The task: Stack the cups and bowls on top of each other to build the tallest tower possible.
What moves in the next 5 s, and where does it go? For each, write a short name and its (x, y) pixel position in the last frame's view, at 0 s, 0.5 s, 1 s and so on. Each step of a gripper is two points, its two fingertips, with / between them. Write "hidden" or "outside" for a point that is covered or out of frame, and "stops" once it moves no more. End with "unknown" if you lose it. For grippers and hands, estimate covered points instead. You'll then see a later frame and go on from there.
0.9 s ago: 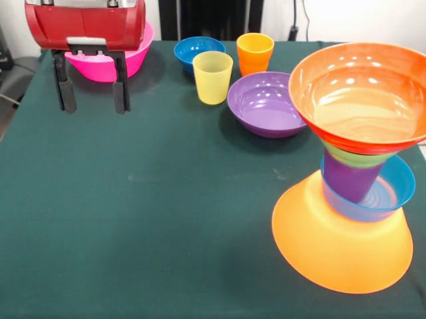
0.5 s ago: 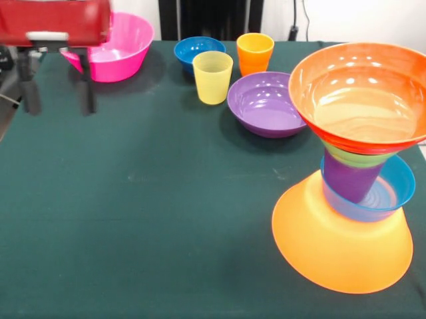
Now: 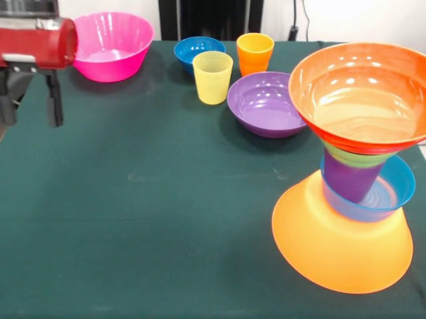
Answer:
red robot gripper: (9, 124)/(56, 126) (59, 119)/(99, 121) (85, 104)/(121, 109) (66, 74)/(102, 82) (29, 89)/(70, 93) (25, 110)/(69, 108) (44, 122)/(89, 120) (69, 106)/(109, 107) (75, 68)/(110, 75) (74, 46)/(104, 57) (94, 42)/(116, 54)

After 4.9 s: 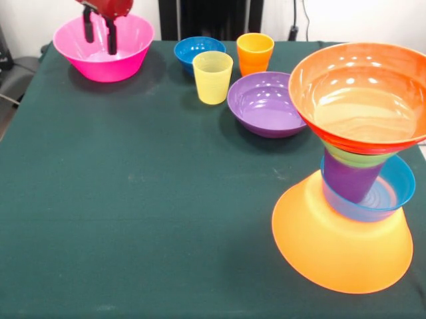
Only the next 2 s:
red robot gripper: (90, 42)/(113, 54) (111, 41)/(128, 53) (115, 50)/(131, 62) (121, 57)/(137, 69) (127, 54)/(144, 66)

